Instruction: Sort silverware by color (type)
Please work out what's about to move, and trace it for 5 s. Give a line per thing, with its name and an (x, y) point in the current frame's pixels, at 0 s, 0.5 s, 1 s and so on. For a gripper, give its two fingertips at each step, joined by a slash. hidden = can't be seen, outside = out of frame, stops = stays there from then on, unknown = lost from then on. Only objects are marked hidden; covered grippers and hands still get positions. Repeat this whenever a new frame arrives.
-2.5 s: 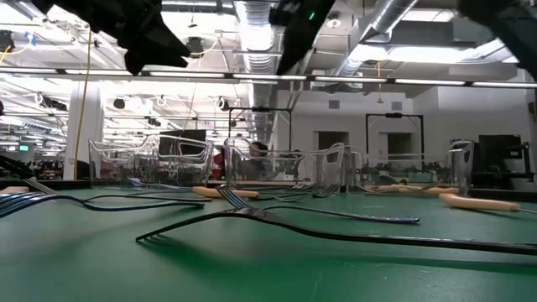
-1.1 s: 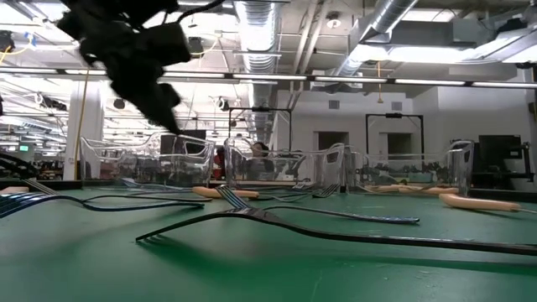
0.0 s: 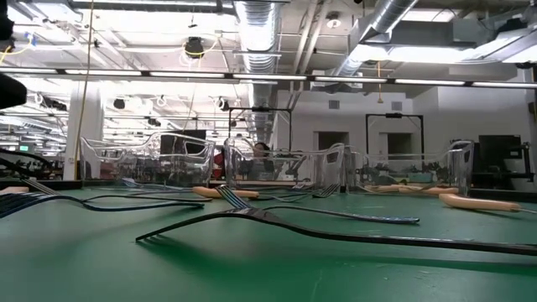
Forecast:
blue metallic fork: hidden hidden hidden (25, 69) hidden hidden (220, 8) (231, 10) (231, 8) (236, 14) (223, 39)
robot's left gripper: outside outside outside outside outside outside outside outside outside (230, 10)/(230, 9) (207, 39)/(208, 36)
robot's right gripper: outside/(356, 3) outside/(355, 3) outside/(355, 2) outside outside outside outside outside outside outside (237, 24)/(237, 24)

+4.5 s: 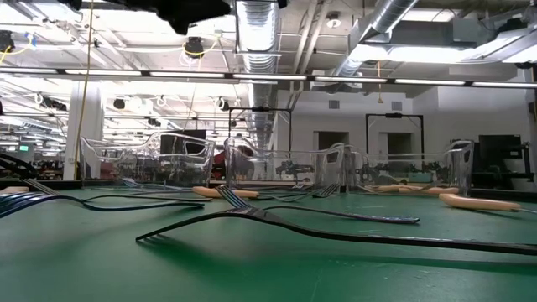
blue metallic fork: (236, 14) (223, 39) (210, 63) (197, 88) (175, 125) (167, 151) (178, 159) (179, 165) (168, 175) (159, 184) (159, 184)
robot's left gripper: (230, 10)/(230, 9) (207, 39)/(208, 36) (191, 14)/(190, 8) outside outside outside outside outside outside stops
robot's right gripper: outside (237, 24)/(237, 24) (223, 42)/(224, 43) (188, 63)/(189, 64) (157, 94)/(158, 95) (160, 125)/(161, 125) (166, 136)/(167, 137) (170, 142)/(172, 143) (166, 142)/(176, 145) (177, 93)/(186, 98) (264, 24)/(266, 30)

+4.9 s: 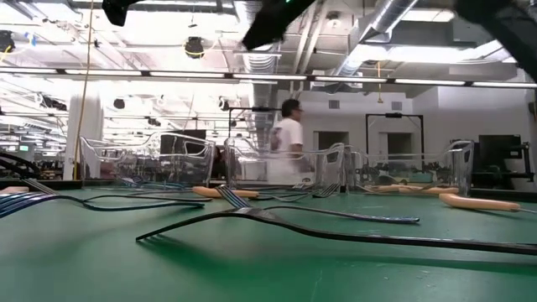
robot's left gripper: outside (166, 8)/(165, 2) (174, 18)/(173, 12) (175, 11)/(173, 5) (174, 8)/(172, 2) (174, 8)/(172, 1) (131, 19)/(122, 9) (30, 90)/(6, 83) outside (1, 156)/outside (6, 202)/outside
robot's right gripper: (243, 42)/(246, 47) outside outside outside/(375, 8) (383, 24)/(380, 35) (375, 29)/(372, 43) (377, 32)/(373, 47) (377, 37)/(372, 52) (375, 40)/(370, 55) stops

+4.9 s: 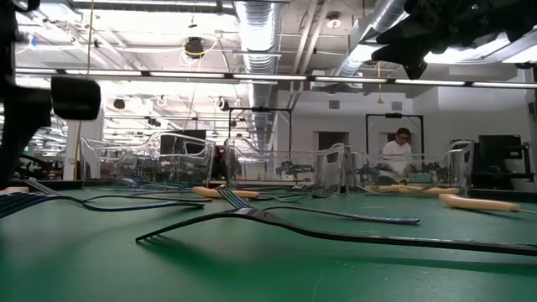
peach-handled fork: (7, 192) (7, 192) (19, 179) (83, 112) (146, 45) (182, 25) (196, 23) (202, 25) (179, 10) (176, 19) (186, 25)
robot's left gripper: outside outside outside (69, 126)/(63, 126) (159, 32)/(156, 31) (194, 14)/(192, 13) outside (212, 12)/(210, 11) outside (185, 20)/(184, 18) (189, 14)/(188, 12)
robot's right gripper: (375, 40)/(371, 56) (376, 43)/(372, 58) (376, 43)/(372, 58) (376, 42)/(371, 57) (368, 30)/(364, 45) (337, 33)/(335, 47) (308, 34)/(307, 47) (303, 35)/(302, 50) (304, 29)/(302, 45) (305, 20)/(302, 36) (305, 12)/(304, 28)

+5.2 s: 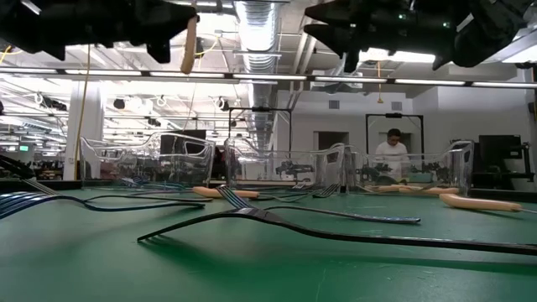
peach-handled fork: (192, 25) (201, 30) (208, 36) (213, 43) (216, 46) (216, 46) (217, 46) (218, 46) (218, 47) (219, 49) (230, 120)
robot's left gripper: (198, 16)/(197, 14) (210, 19)/(209, 17) (213, 29)/(212, 27) (220, 38)/(220, 37) (222, 40)/(221, 39) (222, 40)/(221, 38) (224, 43)/(223, 42) (224, 39)/(223, 38) (224, 39)/(223, 38) (224, 41)/(224, 40) (225, 48)/(224, 39)
robot's right gripper: (305, 11)/(304, 27) (258, 30)/(260, 44) (237, 23)/(239, 38) (222, 15)/(229, 35) (222, 13)/(228, 34) (221, 17)/(227, 38) (218, 7)/(225, 28) (218, 10)/(224, 27) (220, 17)/(223, 25) (222, 23)/(222, 24) (222, 24)/(222, 24)

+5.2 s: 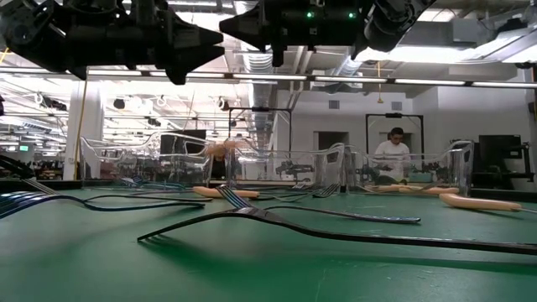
peach-handled fork: (235, 148) (243, 193) stops
silver fork: (306, 193) (330, 194) stops
robot's left gripper: (225, 50)/(223, 39) (223, 83)/(221, 73) (222, 83)/(221, 73) (229, 66)/(228, 55) (232, 88)/(232, 78) (223, 103)/(223, 98) (245, 135)/(244, 133) (246, 135)/(245, 134) (248, 144)/(246, 144) (255, 148)/(254, 149) (253, 151)/(252, 152)
robot's right gripper: (222, 25)/(222, 25) (223, 26)/(224, 31) (223, 20)/(225, 25) outside outside outside/(343, 1) (348, 3)/(348, 8) stops

